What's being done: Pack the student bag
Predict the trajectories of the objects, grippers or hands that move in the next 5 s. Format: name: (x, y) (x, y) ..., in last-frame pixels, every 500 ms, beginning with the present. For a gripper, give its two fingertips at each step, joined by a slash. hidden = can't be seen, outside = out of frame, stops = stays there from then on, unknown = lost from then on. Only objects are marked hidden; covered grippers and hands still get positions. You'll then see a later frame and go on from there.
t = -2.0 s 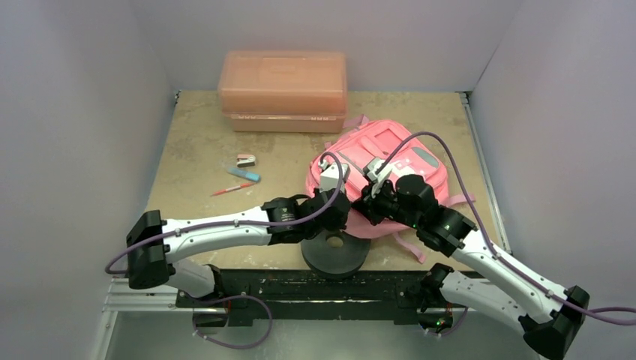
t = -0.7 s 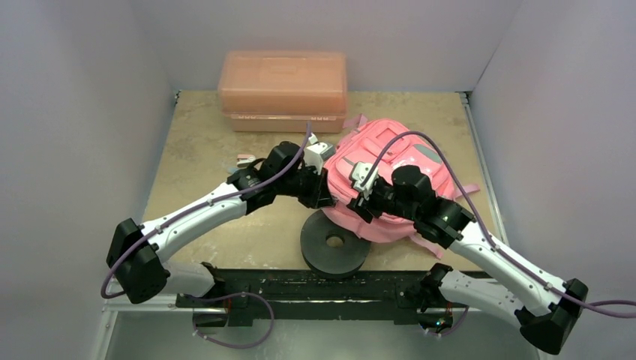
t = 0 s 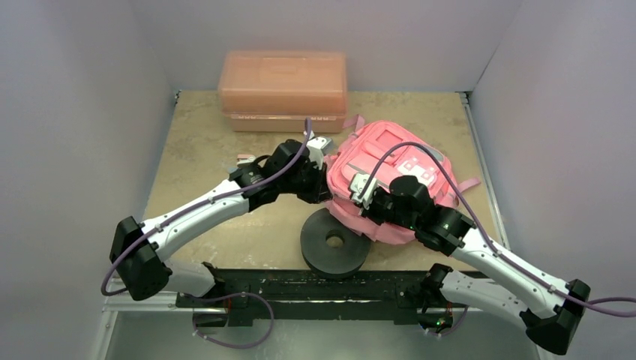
pink backpack: (392, 181) (399, 182) (403, 185) (406, 187) (407, 187) (405, 186) (404, 173) (409, 169) (409, 168) (404, 164) (395, 160)
robot's left gripper: (329, 194)/(329, 194) (329, 184)/(329, 184) (351, 202)/(351, 202) (351, 198)/(351, 198) (335, 181)/(335, 181) (341, 164)/(341, 164) (297, 139)/(311, 138) (310, 181)/(320, 178) (343, 184)/(354, 182) (351, 186)/(356, 184) (342, 180)/(342, 180)
robot's right gripper: (356, 201)/(356, 201) (373, 208)/(373, 208) (357, 213)/(371, 186) (363, 198)/(363, 198) (369, 202)/(369, 202) (365, 200)/(365, 200) (355, 166)/(355, 166) (341, 156)/(363, 147) (401, 156)/(427, 165) (401, 168)/(421, 177) (384, 164)/(407, 168)

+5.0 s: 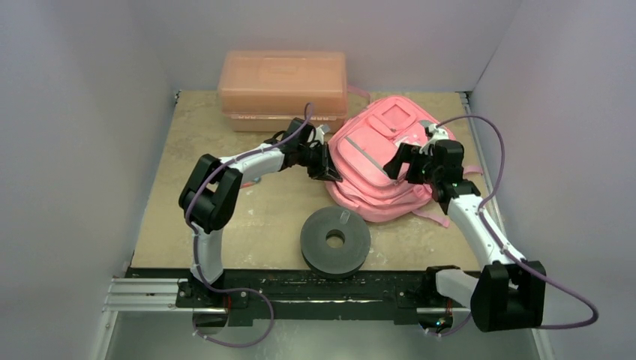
robot's left gripper: (342, 180)/(342, 180) (342, 179)/(342, 179) (343, 179)/(343, 179) (345, 181)/(345, 181) (345, 181)/(345, 181) (343, 183)/(343, 183) (346, 182)/(346, 182) (350, 182)/(350, 182) (347, 187)/(350, 186) (304, 171)/(316, 165) (245, 185)/(261, 171)
robot's right gripper: (384, 166)/(406, 170) (379, 180)/(395, 181) (379, 191)/(390, 192) (388, 189)/(392, 189) (376, 197)/(376, 197) (345, 188)/(345, 188) (334, 163)/(334, 163) (321, 127)/(321, 127) (326, 116)/(335, 118) (343, 174)/(361, 169) (352, 172)/(373, 163)

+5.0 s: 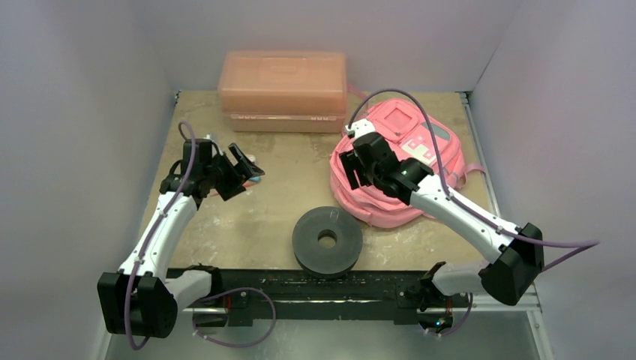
black spool: (327, 241) (327, 241) (327, 241) (327, 241) (327, 241) (327, 241) (326, 241) (326, 241) (326, 241) (319, 241) (314, 241)
orange pen: (233, 189) (233, 189) (233, 189) (233, 189) hidden (233, 189) (233, 189) (234, 191) (237, 195) (309, 199) (358, 195)
robot's left gripper: (246, 188)/(262, 173) (255, 191)/(269, 176) (257, 195)/(271, 181) (258, 194)/(272, 180) (255, 199)/(269, 183) (226, 202)/(234, 182) (221, 201)/(223, 186) (226, 199)/(227, 190) (226, 194)/(226, 194) (293, 169)/(293, 169) (359, 179)/(359, 179)
robot's right gripper: (353, 174)/(375, 165) (378, 182)/(392, 175) (385, 171)/(388, 170) (387, 172)/(402, 166) (392, 171)/(392, 171) (388, 169)/(388, 169) (385, 170)/(385, 170) (384, 171)/(384, 171) (383, 172)/(383, 172) (376, 172)/(376, 172) (375, 172)/(375, 172)

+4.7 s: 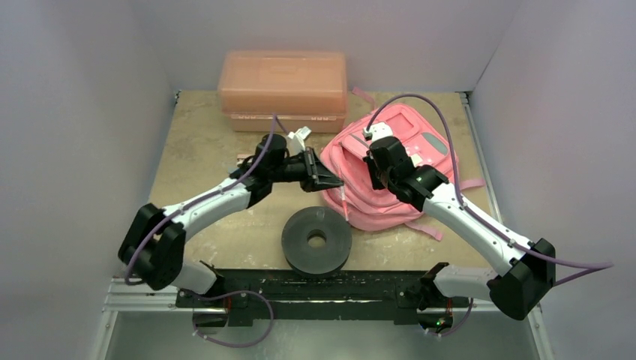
orange pen: (344, 201) (368, 184) hidden hidden hidden hidden hidden hidden hidden hidden hidden
blue highlighter: hidden (243, 174) hidden hidden hidden (243, 174) (243, 174) (243, 174) (255, 173) (301, 182) (349, 188)
robot's left gripper: (341, 182)/(341, 182) (362, 171)/(362, 171) (358, 167)/(362, 161) (337, 174)/(352, 162) (245, 179)/(265, 160) (236, 192)/(251, 170) (239, 193)/(250, 172) (250, 183)/(256, 169) (253, 185)/(255, 180) (305, 193)/(309, 190) (359, 207)/(362, 205)

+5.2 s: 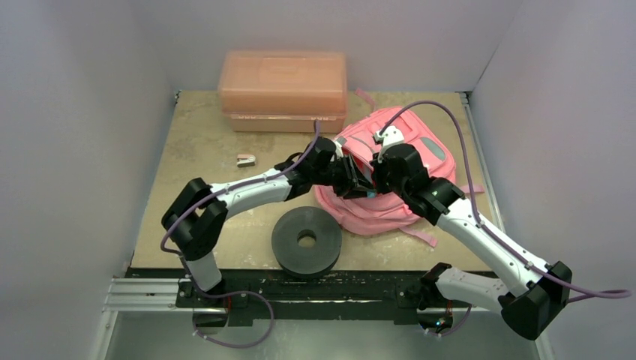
small pink and white stapler: (245, 160) (245, 160) (245, 160) hidden (245, 160) (245, 160) (245, 160) (258, 161) (274, 162) (296, 165) (349, 175)
robot's left gripper: (371, 193)/(374, 190) (367, 180)/(380, 166) (350, 182)/(364, 166) (264, 175)/(279, 152) (241, 177)/(247, 152) (244, 175)/(247, 153) (245, 171)/(246, 153) (246, 171)/(247, 159) (246, 170)/(247, 163) (298, 169)/(303, 161) (350, 173)/(355, 168)

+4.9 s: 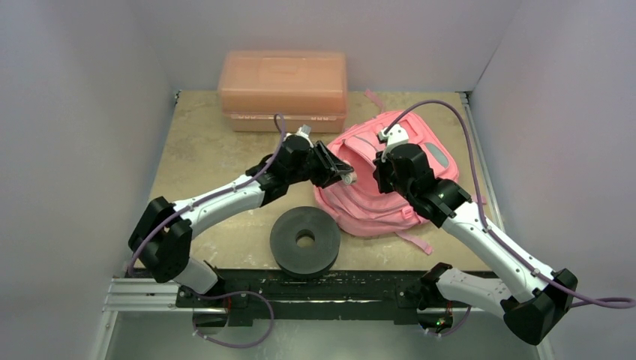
pink backpack: (385, 174) (385, 174) (385, 175) (386, 178) (387, 178) (389, 178) (393, 179) stops
small pink and white stapler: (347, 176) (363, 171) (374, 173) (376, 176) (377, 176) (380, 175) hidden hidden hidden hidden hidden
robot's left gripper: (346, 174)/(351, 169) (361, 171)/(371, 162) (342, 165)/(357, 157) (328, 140)/(338, 133) (334, 150)/(341, 146) (342, 142)/(348, 138) (350, 158)/(354, 154) (325, 154)/(334, 148) (332, 169)/(339, 165) (337, 167)/(337, 167) (339, 166)/(339, 166)
robot's right gripper: (375, 172)/(375, 172) (375, 172)/(375, 172) (378, 172)/(378, 172) (383, 173)/(383, 173) (384, 174)/(384, 174) (389, 175)/(389, 175) (390, 179)/(392, 178) (351, 156)/(364, 152) (337, 146)/(349, 144) (342, 146)/(351, 143) (343, 150)/(346, 149)

